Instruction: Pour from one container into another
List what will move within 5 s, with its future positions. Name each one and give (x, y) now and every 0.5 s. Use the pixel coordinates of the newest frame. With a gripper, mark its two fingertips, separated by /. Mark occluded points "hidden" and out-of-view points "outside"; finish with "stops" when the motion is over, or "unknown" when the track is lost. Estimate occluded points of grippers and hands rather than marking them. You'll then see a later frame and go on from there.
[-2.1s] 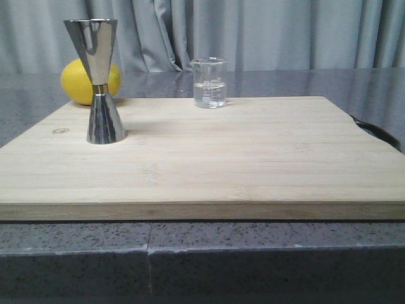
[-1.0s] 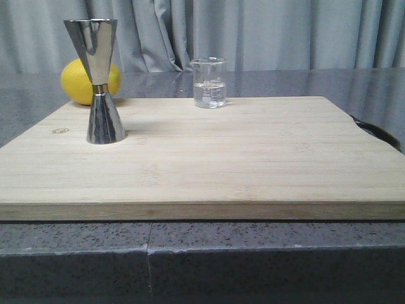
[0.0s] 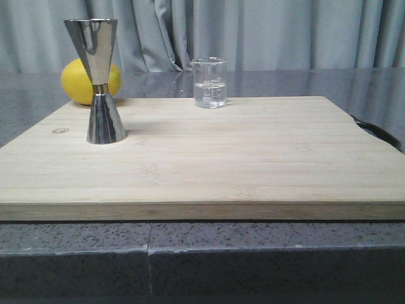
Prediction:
steel double-cone jigger: (99, 81) (99, 81) (99, 81) (99, 81) (99, 81) (99, 81) (102, 81) (108, 81) (108, 81) (108, 81) (116, 66)
robot's left gripper: outside outside outside outside (13, 45)/(41, 32) (73, 84)/(100, 76) (115, 114)/(136, 115) (130, 117)/(144, 124) (137, 90)/(150, 96) (137, 92)/(150, 98) (141, 94)/(145, 96)
robot's right gripper: outside outside outside outside outside outside (390, 36)/outside (389, 31)/outside stops

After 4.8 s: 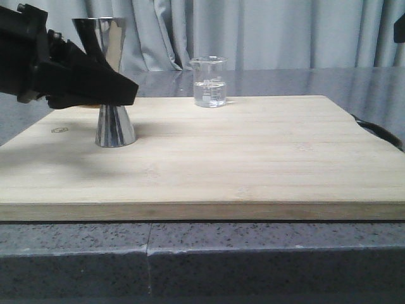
steel double-cone jigger: (108, 81) (128, 44) (143, 7) (143, 6) (143, 8) stops
robot's left gripper: (140, 93)/(146, 96) (146, 89)/(150, 91) outside (174, 4)/(175, 2) stops
robot's right gripper: (389, 31)/outside (379, 28)/outside (320, 47)/(349, 46) (248, 54)/(282, 47) (229, 70)/(261, 65) (212, 76)/(243, 71) (207, 77)/(238, 72) (198, 89)/(228, 83) (197, 87)/(226, 82) (184, 81)/(214, 75) (179, 94)/(209, 88)

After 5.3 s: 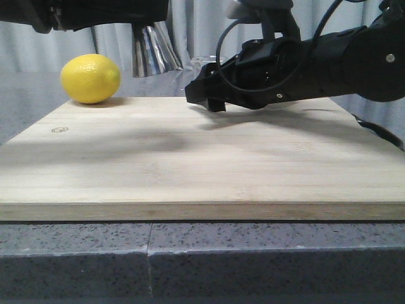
steel double-cone jigger: (142, 11) (142, 11) (142, 11) (142, 12) (142, 12) (140, 20) (136, 33) (132, 48) (130, 53) stops
small clear glass beaker: (209, 82) (209, 82) (208, 82) (208, 82) (210, 68) hidden hidden hidden hidden hidden hidden
robot's left gripper: (173, 7)/(175, 4) (174, 7)/(175, 4) (174, 7)/(175, 5) (174, 8)/(175, 5) (174, 8)/(175, 5) (173, 17)/(174, 15) (171, 36)/(172, 34) (167, 55)/(167, 54) (166, 60)/(165, 59) stops
robot's right gripper: (179, 94)/(208, 89) (178, 93)/(207, 88) (181, 92)/(204, 88) (181, 91)/(203, 87) (185, 78)/(207, 75) outside outside outside outside outside outside

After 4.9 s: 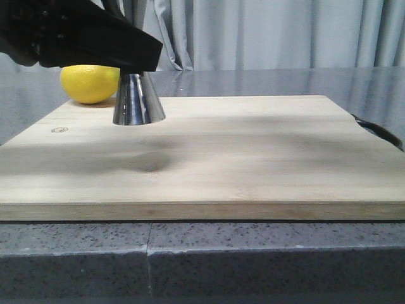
steel double-cone jigger: (130, 53) (129, 56) (128, 57) (128, 59) (126, 62) (125, 64) stops
robot's left gripper: (166, 60)/(165, 59) (165, 64)/(164, 63) (164, 64)/(164, 64) (164, 66)/(163, 65) (163, 70)/(161, 70) (162, 72)/(160, 72) stops

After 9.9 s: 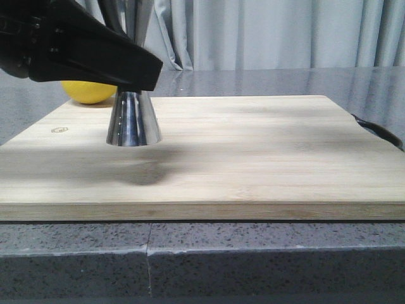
steel double-cone jigger: (129, 70) (130, 66) (132, 63) (131, 64) (131, 64) (131, 65) (131, 65) (131, 65) (131, 65) (131, 56) (134, 61)
small clear glass beaker: hidden (271, 1) (271, 30) (270, 66) (268, 88) (265, 88) (262, 88) stops
robot's left gripper: (166, 79)/(164, 78) (167, 74)/(166, 73) (168, 72)/(167, 71) (168, 73)/(167, 72) (168, 73)/(167, 72) (168, 74)/(167, 73) (167, 75)/(167, 74) (167, 75)/(167, 74) (167, 75)/(167, 74) (166, 64)/(169, 65) (165, 61)/(169, 63)
robot's right gripper: outside outside (246, 40)/(265, 40) (254, 88)/(269, 81) (244, 100)/(259, 93) (240, 102)/(255, 96) (238, 101)/(253, 94) (235, 99)/(252, 92) (223, 62)/(246, 56) outside outside

